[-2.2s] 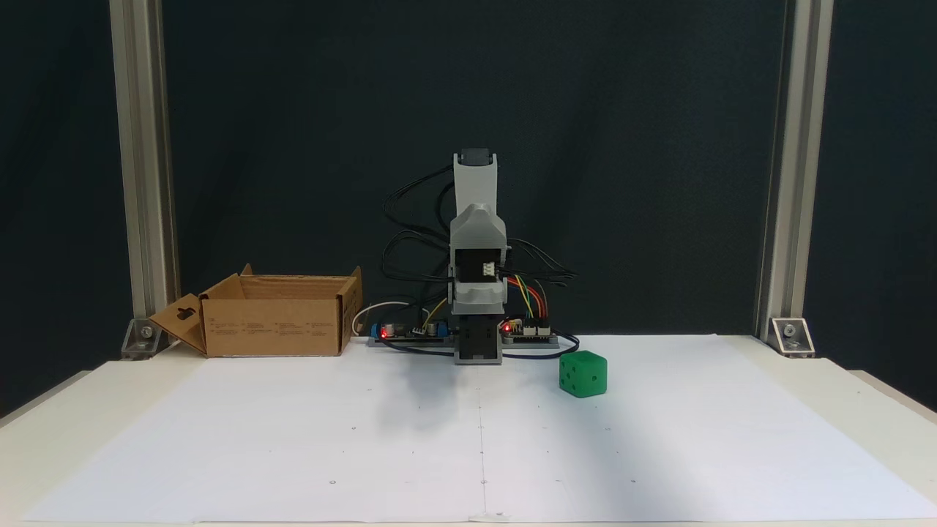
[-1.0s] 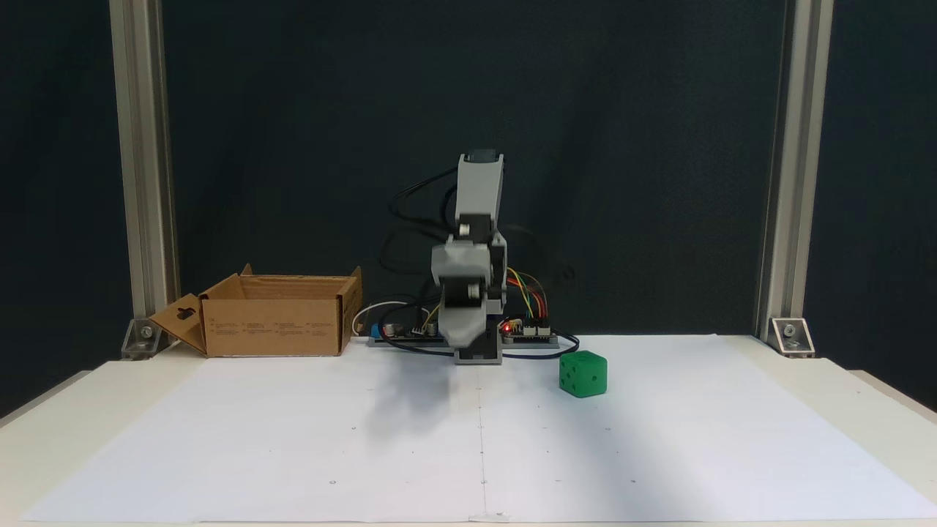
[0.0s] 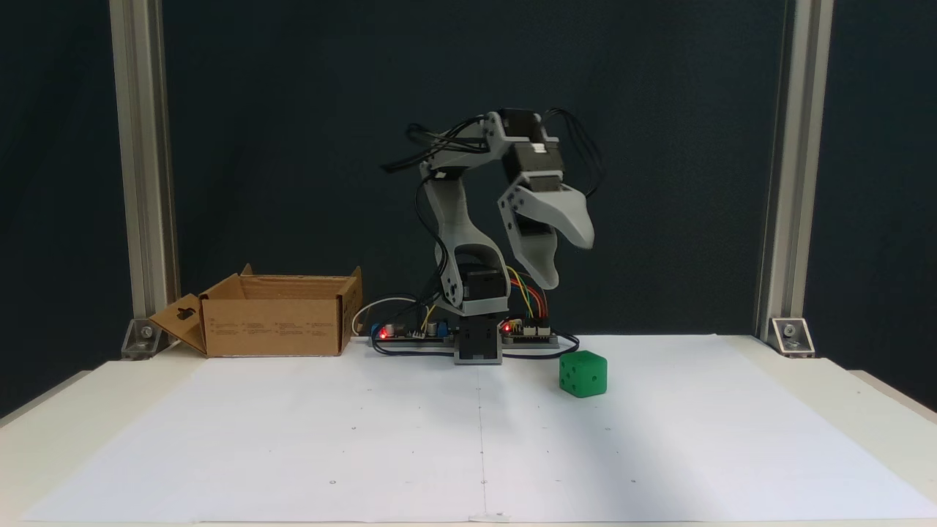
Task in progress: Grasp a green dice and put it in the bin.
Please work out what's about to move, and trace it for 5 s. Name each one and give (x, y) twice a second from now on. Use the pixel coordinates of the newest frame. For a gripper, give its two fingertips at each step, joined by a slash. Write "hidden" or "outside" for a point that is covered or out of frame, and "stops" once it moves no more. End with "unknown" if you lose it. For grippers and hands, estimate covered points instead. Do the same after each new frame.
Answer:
gripper: (609, 225)/(580, 263) (604, 284)/(565, 287) (622, 293)/(578, 293) (630, 291)/(584, 292) (628, 307)/(583, 303) (628, 323)/(578, 317) (620, 351)/(569, 344) (621, 352)/(569, 345) (633, 359)/(580, 354) (633, 375)/(580, 368) (627, 393)/(576, 382)

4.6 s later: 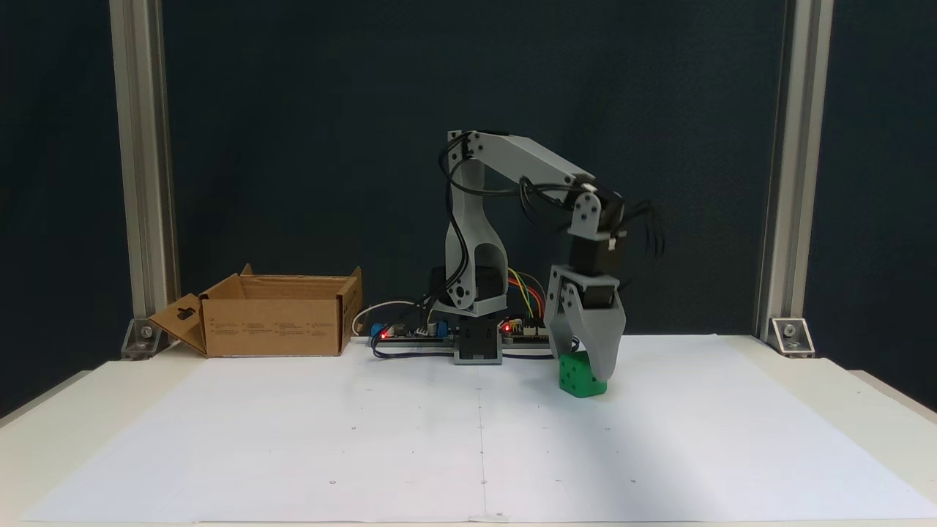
green dice: (583, 373) (583, 373) (578, 371) (576, 362) (575, 333) (545, 315) (467, 292) (370, 256) (303, 225) (293, 234) (290, 285)
gripper: (633, 378)/(581, 371) (624, 396)/(574, 384) (601, 397)/(573, 390) (604, 390)/(577, 386) (617, 350)/(589, 353) (606, 321)/(579, 328) (477, 299)/(476, 309) (333, 230)/(353, 249) (239, 198)/(258, 215) (261, 221)/(271, 234) (261, 260)/(271, 270)

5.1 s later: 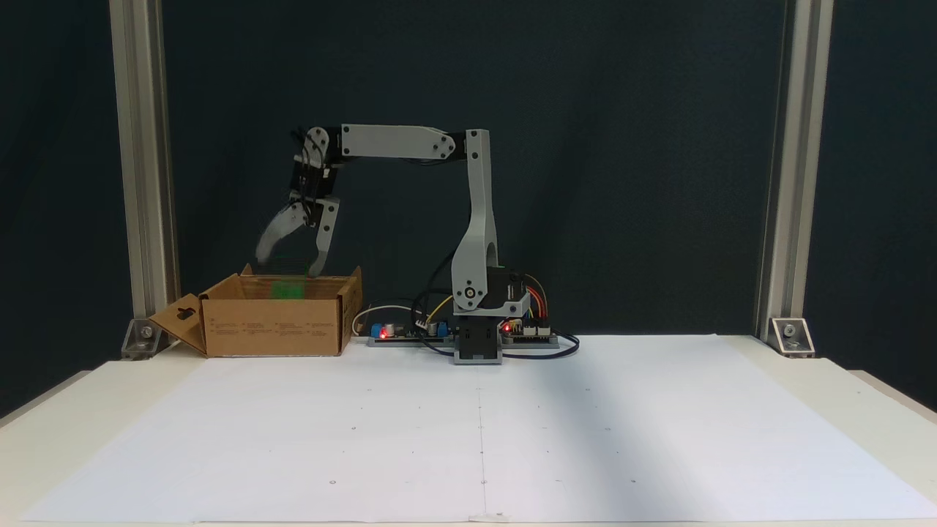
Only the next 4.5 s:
gripper: (259, 258)/(274, 273) (252, 248)/(270, 267) (207, 214)/(245, 242) (303, 223)/(341, 258) (444, 297)/(453, 330) (471, 235)/(474, 293) (473, 230)/(475, 294) (462, 194)/(465, 261) (464, 220)/(466, 283) unknown

